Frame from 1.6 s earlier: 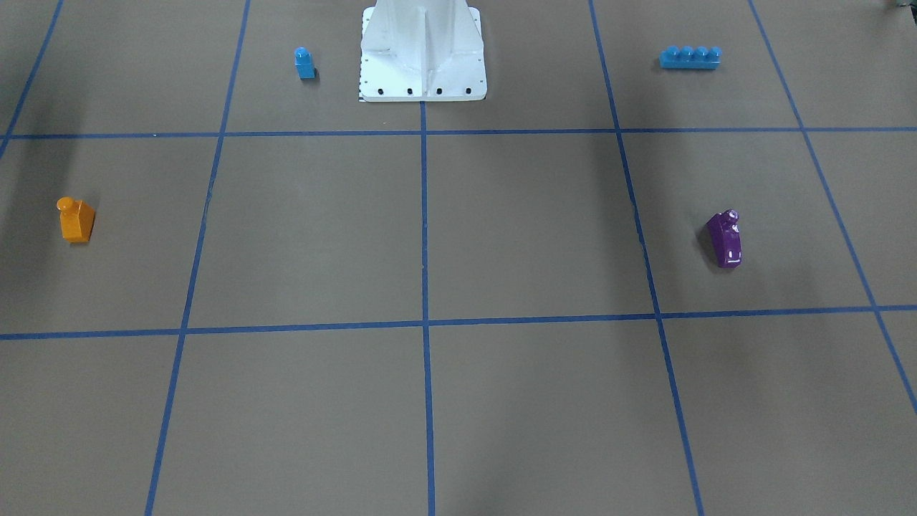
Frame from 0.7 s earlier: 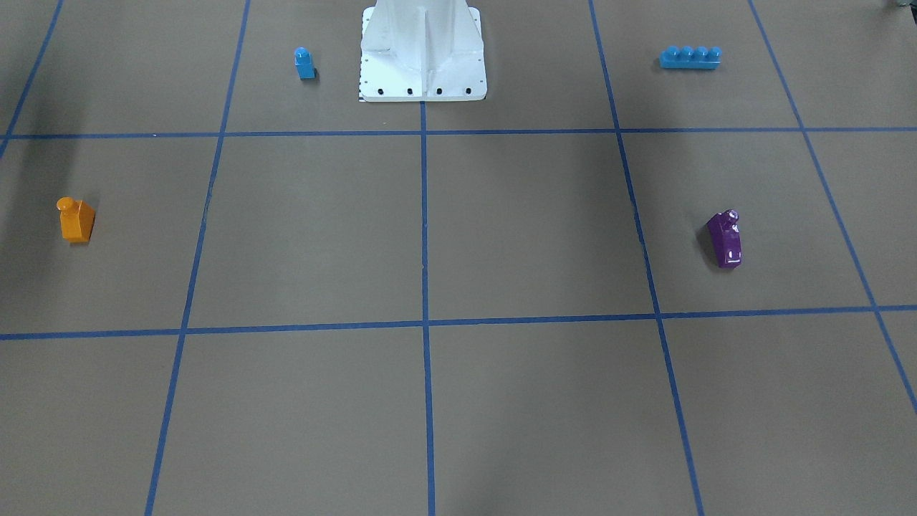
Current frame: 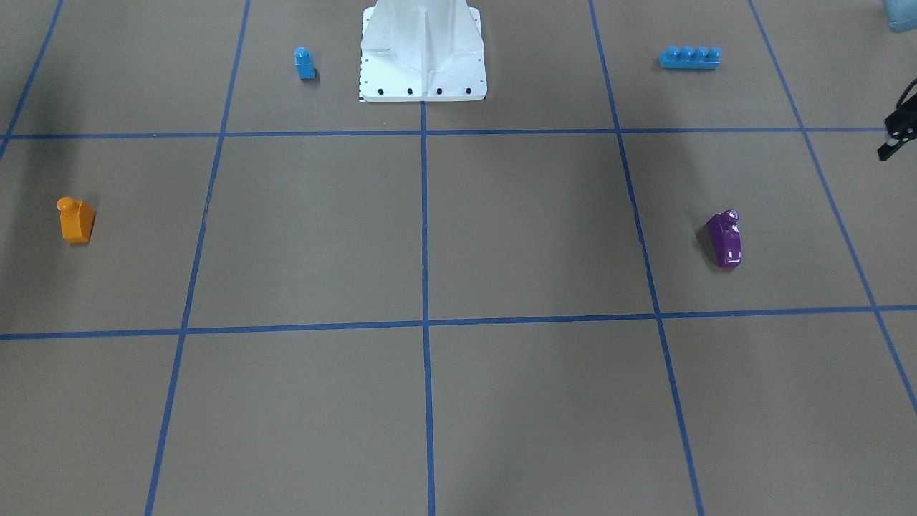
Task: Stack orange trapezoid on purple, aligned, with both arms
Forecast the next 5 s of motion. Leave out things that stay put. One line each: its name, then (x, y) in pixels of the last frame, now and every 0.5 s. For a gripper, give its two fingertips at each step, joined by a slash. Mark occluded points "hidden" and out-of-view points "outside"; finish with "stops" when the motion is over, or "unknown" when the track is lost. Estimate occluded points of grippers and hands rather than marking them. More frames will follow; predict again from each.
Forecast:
purple trapezoid block: (725, 239) (725, 239) (725, 239) (725, 239) (725, 239) (725, 239) (724, 239) (712, 239) (684, 239) (606, 238) (515, 237)
robot's left gripper: outside/(883, 158) (855, 201)/(800, 199) (790, 229)/(741, 229) (765, 229)/(719, 227) (748, 235)/(718, 234) (737, 237)/(717, 235) (736, 237)/(717, 235) (733, 235)/(715, 234) (701, 232)/(684, 230) (607, 234)/(588, 233) (486, 219)/(467, 220)

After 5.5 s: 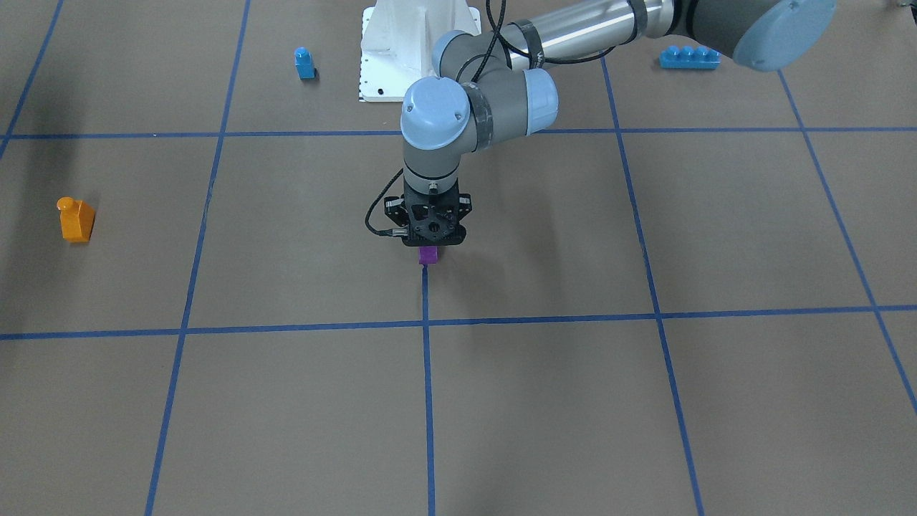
orange trapezoid block: (76, 219) (76, 219) (76, 219) (76, 219) (76, 219) (76, 219) (76, 219) (76, 219) (81, 220) (96, 223) (124, 225)
robot's left gripper: (437, 231)/(418, 232) (433, 234)/(415, 234) (438, 233)/(409, 233) (457, 223)/(405, 223) (574, 197)/(518, 184) (649, 204)/(593, 188) (656, 207)/(600, 191) (656, 207)/(600, 191) (656, 206)/(600, 190) (656, 205)/(600, 190) (681, 202)/(623, 187)
robot's right gripper: outside outside outside outside outside (65, 200)/(10, 204) (83, 208)/(31, 211) (91, 208)/(45, 212) (93, 210)/(55, 213) (89, 212)/(71, 214) (130, 217)/(110, 219)

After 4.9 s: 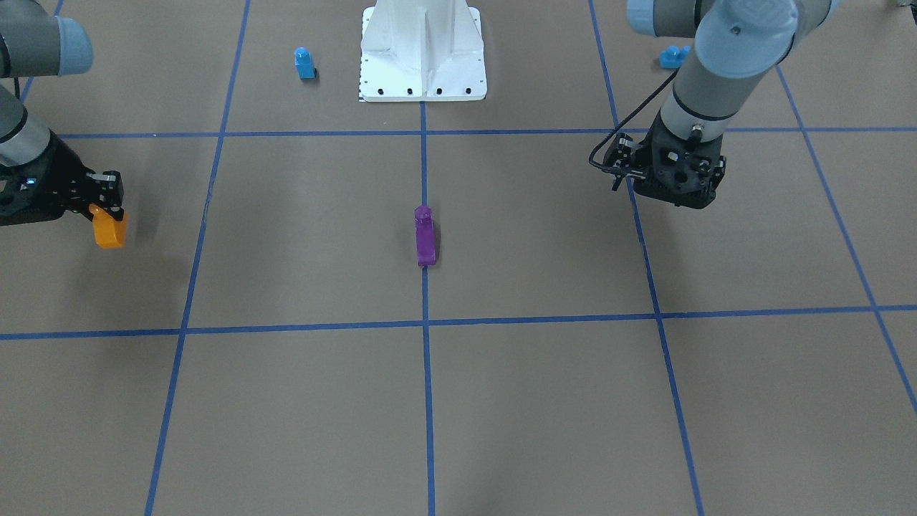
orange trapezoid block: (109, 225) (214, 222) (307, 212) (399, 201) (413, 208) (419, 212) stops
robot's left gripper: (673, 202)/(617, 187) (757, 201)/(698, 182) (828, 197)/(767, 176) stops
robot's right gripper: (120, 216)/(100, 218) (219, 215)/(197, 216) (351, 201)/(331, 202) (409, 194)/(390, 195) (428, 204)/(409, 206) (434, 207)/(415, 209) stops

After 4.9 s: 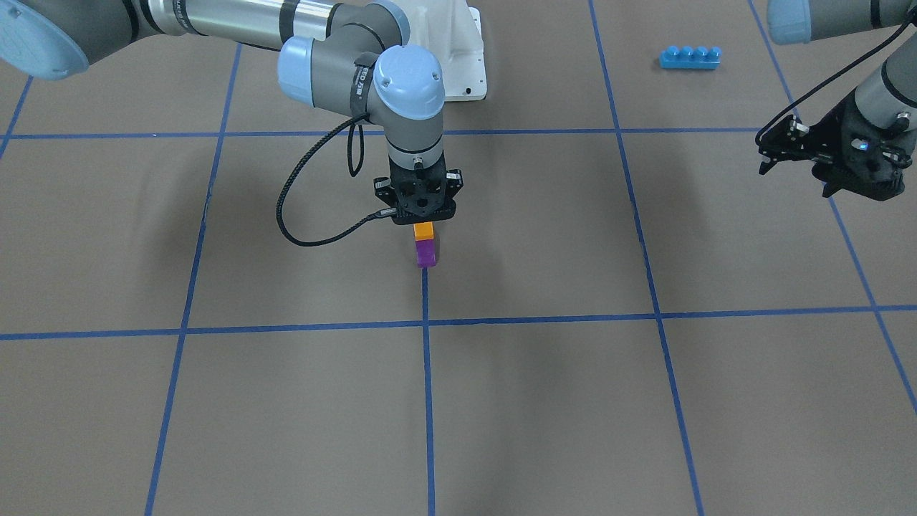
robot's left gripper: (823, 192)/(764, 171) (823, 192)/(764, 171) (823, 193)/(764, 171) (823, 193)/(764, 172) (823, 193)/(764, 172) (823, 193)/(764, 172) (823, 193)/(764, 172) (823, 193)/(764, 172) (832, 192)/(772, 171) (887, 193)/(821, 175) outside
robot's right gripper: (432, 213)/(414, 215) (431, 212)/(413, 214) (432, 211)/(414, 213) (431, 211)/(413, 213) (432, 210)/(413, 212) (431, 210)/(413, 212) (443, 206)/(401, 211) (448, 200)/(397, 206) (387, 214)/(328, 218) (190, 247)/(117, 257) outside

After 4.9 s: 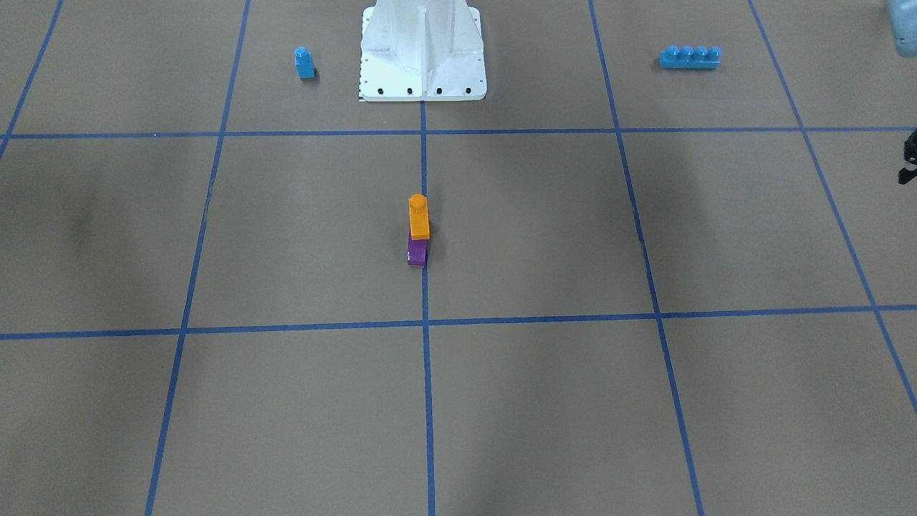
robot's left gripper: outside/(909, 181) outside outside outside stops

